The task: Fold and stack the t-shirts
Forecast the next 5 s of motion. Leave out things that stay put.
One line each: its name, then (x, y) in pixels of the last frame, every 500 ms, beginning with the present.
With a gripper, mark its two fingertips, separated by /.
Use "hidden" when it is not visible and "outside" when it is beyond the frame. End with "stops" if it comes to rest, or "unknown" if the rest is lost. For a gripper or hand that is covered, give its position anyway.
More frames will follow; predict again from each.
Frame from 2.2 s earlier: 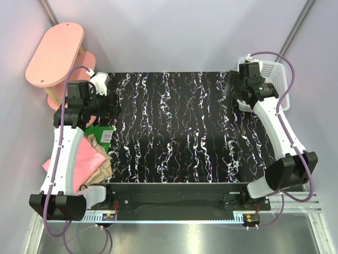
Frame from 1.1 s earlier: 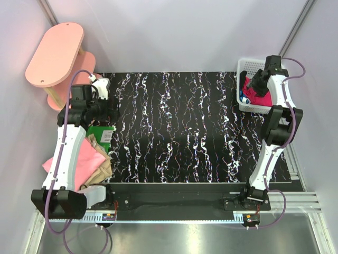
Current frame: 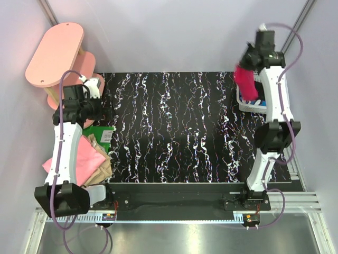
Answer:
red t-shirt: (246, 83) (167, 111) (164, 128) (161, 146) (159, 160) (165, 156) (168, 154) stops
robot's left gripper: (97, 113)/(116, 114) (97, 111)/(114, 111) (99, 112)/(116, 113) (102, 113)/(119, 115) (103, 113)/(119, 115) (103, 113)/(120, 115) (103, 115)/(120, 117) (99, 116)/(115, 117) (99, 117)/(115, 118) (100, 120)/(116, 121) (100, 122)/(117, 123)
robot's right gripper: (238, 64)/(238, 64) (180, 82)/(180, 82) (183, 112)/(183, 112) (173, 132)/(173, 132) (158, 143)/(158, 143) (182, 136)/(199, 130) (145, 152)/(159, 140) (151, 154)/(161, 145) (151, 156)/(158, 150) (152, 153)/(156, 149) (148, 150)/(152, 147)

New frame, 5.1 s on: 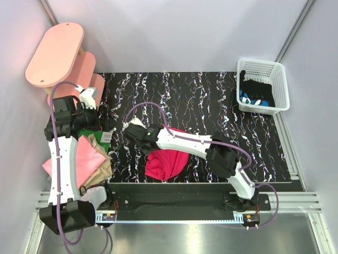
red t-shirt: (168, 154) (168, 154) (168, 154) (149, 156) (126, 158) (144, 155) (160, 153) (173, 151) (170, 149) (167, 147) (158, 130)
robot's left gripper: (100, 122)/(117, 123) (100, 122)/(117, 123) (100, 122)/(117, 123) (91, 123)/(108, 122) (82, 127)/(96, 123) (111, 127)/(124, 133) (130, 139)/(141, 148) (143, 143)/(154, 153) (152, 140)/(164, 149) (152, 138)/(152, 138) (123, 110)/(124, 111)
robot's right gripper: (148, 150)/(152, 146) (149, 151)/(155, 145) (154, 151)/(155, 150) (135, 130)/(135, 130) (117, 133)/(117, 133) (190, 115)/(190, 115) (198, 122)/(198, 122) (195, 126)/(195, 126) (194, 128)/(194, 128) (194, 126)/(194, 126) (206, 102)/(206, 102)

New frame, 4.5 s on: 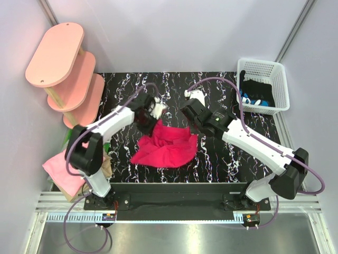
red t-shirt: (167, 147) (157, 129) (155, 128) (157, 141) (164, 150) (170, 151) (176, 148) (179, 146) stops
robot's left gripper: (151, 136)/(151, 136) (121, 110)/(122, 111) (104, 82)/(106, 82) (106, 123)/(107, 123) (109, 121)/(110, 122) (118, 150)/(119, 151) (128, 147)/(128, 147) (122, 130)/(132, 139) (112, 118)/(127, 129) (121, 130)/(133, 142) (129, 133)/(129, 133)
robot's right gripper: (194, 126)/(194, 126) (208, 101)/(208, 101) (204, 91)/(204, 91) (220, 118)/(220, 118) (218, 116)/(218, 116) (231, 118)/(231, 118) (220, 118)/(220, 118) (209, 101)/(219, 103) (211, 110)/(221, 112) (195, 141)/(201, 142) (195, 144)/(202, 145)

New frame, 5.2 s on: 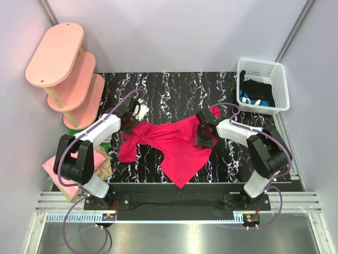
red t-shirt: (178, 145) (173, 144) (169, 142) (169, 142) (169, 142) (174, 124) (207, 155) (239, 185) (227, 181) (226, 179) (228, 177)
robot's left gripper: (126, 131)/(126, 131) (121, 130)/(121, 130) (101, 105)/(101, 105) (102, 110)/(102, 110) (102, 110)/(102, 110) (77, 86)/(77, 86) (64, 111)/(65, 111) (98, 116)/(100, 117) (145, 143)/(148, 150) (180, 155)/(184, 169) (203, 172)/(206, 191)
robot's right gripper: (196, 146)/(202, 148) (200, 148)/(200, 148) (209, 148)/(209, 148) (209, 152)/(209, 152) (205, 119)/(205, 119) (247, 93)/(247, 93) (297, 110)/(297, 110) (253, 106)/(253, 106) (245, 101)/(245, 101) (244, 95)/(244, 95) (248, 94)/(248, 94)

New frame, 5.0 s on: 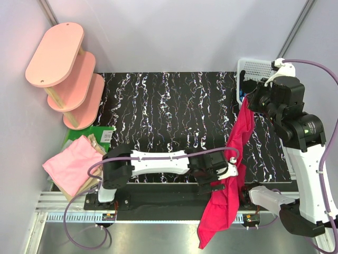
red t-shirt: (228, 177) (228, 177) (228, 177) (228, 177) (228, 177) (228, 177) (219, 169) (204, 153) (186, 138) (167, 116) (185, 124)
robot's left gripper: (203, 172)/(206, 191) (214, 178)/(218, 194) (214, 186)/(218, 199) (211, 183)/(214, 193) (212, 186)/(214, 191) (214, 192)/(215, 194) (215, 190)/(215, 190) (163, 114)/(163, 114) (115, 106)/(115, 106) (75, 83)/(75, 83) (65, 97)/(65, 97)
robot's right gripper: (248, 94)/(248, 94) (247, 97)/(247, 97) (247, 98)/(247, 98) (246, 99)/(246, 99) (245, 100)/(245, 100) (245, 100)/(245, 100) (244, 100)/(244, 100) (240, 94)/(240, 94) (234, 83)/(234, 83) (244, 66)/(244, 66) (279, 90)/(279, 90)

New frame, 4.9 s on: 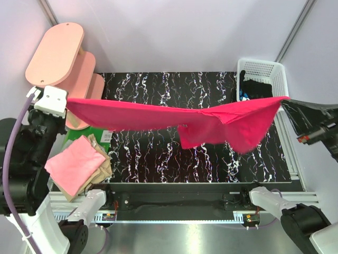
red t-shirt: (191, 120) (165, 139) (165, 131) (164, 123) (165, 120) (165, 129) (165, 131) (165, 131) (165, 131) (166, 131) (168, 130)
robot's left gripper: (62, 99)/(62, 99) (92, 90)/(92, 90) (113, 91)/(113, 91) (113, 88)/(113, 88) (109, 91)/(109, 91) (109, 107)/(109, 107) (106, 124)/(115, 130) (125, 99)/(138, 111) (125, 110)/(137, 118) (117, 114)/(129, 120) (120, 117)/(131, 121)
robot's right gripper: (280, 91)/(280, 91) (235, 71)/(235, 71) (223, 72)/(223, 72) (221, 67)/(221, 67) (219, 77)/(219, 77) (210, 104)/(210, 104) (212, 124)/(216, 125) (206, 103)/(206, 104) (203, 111)/(204, 111) (209, 113)/(209, 113) (218, 114)/(218, 114)

